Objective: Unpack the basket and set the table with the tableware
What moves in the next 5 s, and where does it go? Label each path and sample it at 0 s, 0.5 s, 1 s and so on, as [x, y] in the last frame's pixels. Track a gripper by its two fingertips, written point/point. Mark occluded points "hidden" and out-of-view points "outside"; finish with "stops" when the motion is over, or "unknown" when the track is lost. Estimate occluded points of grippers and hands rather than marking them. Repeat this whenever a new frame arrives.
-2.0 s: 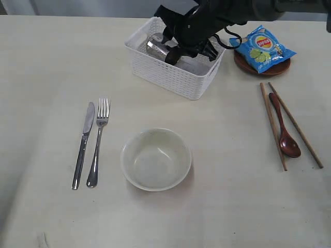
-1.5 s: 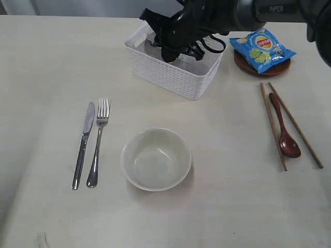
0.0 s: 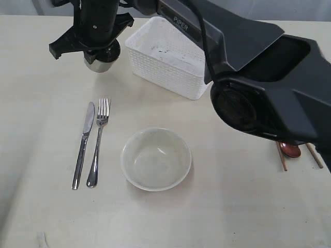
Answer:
stainless steel cup: [102, 55] [102, 61] [90, 51] [97, 63] [102, 73] [103, 75] [101, 75] stops
robot's right gripper: [87, 59]/[90, 58] [89, 65]/[91, 64] [81, 60]/[82, 58] [118, 82]/[118, 79] [105, 88]/[105, 86] [107, 90]/[107, 87] [105, 92]/[104, 76] [100, 83]/[100, 66] [104, 80]/[105, 63] [100, 47]/[104, 33] [235, 8]/[235, 7]

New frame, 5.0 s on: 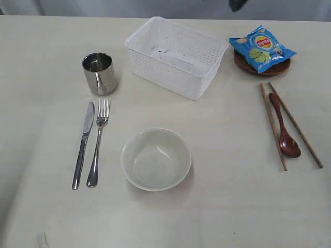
dark red wooden spoon: [284, 126] [284, 126] [284, 126] [284, 126] [284, 126] [284, 126] [284, 126] [284, 126] [278, 109] [232, 112] [177, 123]
robot's right gripper: [235, 8]/[235, 7] [293, 74]/[293, 74] [282, 96]/[283, 96] [281, 104]/[292, 104] [280, 111]/[291, 112] [276, 108]/[286, 109] [274, 114]/[284, 115] [273, 115]/[283, 116] [278, 100]/[285, 100] [168, 83]/[174, 80] [131, 112]/[136, 107]

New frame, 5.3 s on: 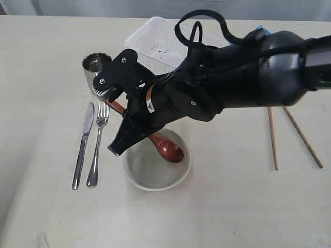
dark red wooden spoon: [144, 130] [144, 138] [143, 147] stops
wooden chopstick: [271, 126] [271, 126] [271, 126] [271, 126] [271, 126] [270, 126] [262, 116] [218, 126] [170, 145] [155, 155] [154, 160]
robot's right gripper: [131, 123]/[136, 117] [130, 138]/[135, 132] [125, 133]/[139, 115] [284, 74]/[284, 74] [263, 124]/[283, 124] [264, 128]/[278, 129] [263, 127]/[266, 127] [217, 108]/[221, 108] [167, 151]/[171, 150] [151, 150]/[155, 150] [149, 154]/[154, 153]

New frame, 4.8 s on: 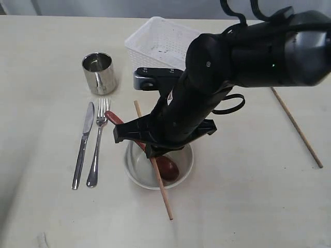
wooden chopstick: [295, 125] [295, 125] [295, 125] [295, 125] [295, 125] [295, 125] [295, 125] [278, 126] [235, 130] [192, 134] [175, 140]
white plastic basket: [176, 57] [176, 57] [176, 57] [176, 57] [176, 57] [176, 57] [176, 57] [173, 58] [166, 59] [158, 60] [157, 60]
robot's right gripper: [150, 154]/[153, 153] [141, 154]/[162, 152] [179, 108]/[185, 105] [292, 74]/[292, 74] [288, 104]/[288, 104] [288, 113]/[296, 112] [285, 118]/[303, 116] [278, 124]/[295, 122] [260, 117]/[263, 117] [190, 121]/[193, 120] [170, 129]/[172, 128]

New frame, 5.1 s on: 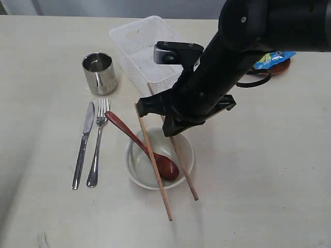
wooden chopstick: [173, 142] [171, 149] [161, 155] [164, 158] [162, 158] [161, 159] [160, 160] [158, 161] stops
white plastic basket: [157, 60] [157, 60] [157, 60] [157, 60] [157, 60] [157, 60] [157, 60] [157, 60] [157, 60] [157, 60] [167, 53]
robot's right gripper: [167, 131]/[170, 130] [164, 138]/[167, 138] [156, 145]/[158, 144] [158, 147]/[161, 147] [156, 146]/[159, 145] [149, 146]/[166, 145] [147, 154]/[165, 153] [145, 158]/[162, 156] [153, 136]/[171, 133] [225, 63]/[242, 63] [192, 32]/[215, 31]

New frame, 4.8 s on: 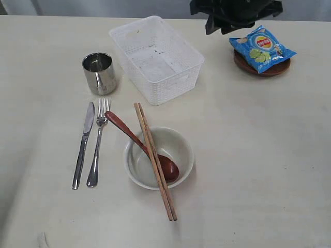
white plastic basket: [157, 60] [183, 42] [210, 23] [236, 5] [270, 25] [304, 45] [315, 55] [289, 52] [264, 48] [242, 51] [221, 53]
blue chips bag: [262, 49] [262, 49] [262, 49] [262, 49] [261, 49] [260, 49] [249, 49] [222, 50] [195, 50] [174, 54] [152, 58]
brown wooden plate: [262, 59] [262, 59] [262, 59] [262, 59] [262, 59] [262, 59] [252, 59] [227, 58] [201, 58] [180, 61] [159, 64]
robot's right gripper: [206, 31]/[222, 31] [182, 42]/[205, 40] [189, 50]/[190, 50] outside outside outside outside [326, 65]/[327, 65] [281, 64]/[281, 63] [249, 67]/[250, 66] [242, 69]/[243, 69]

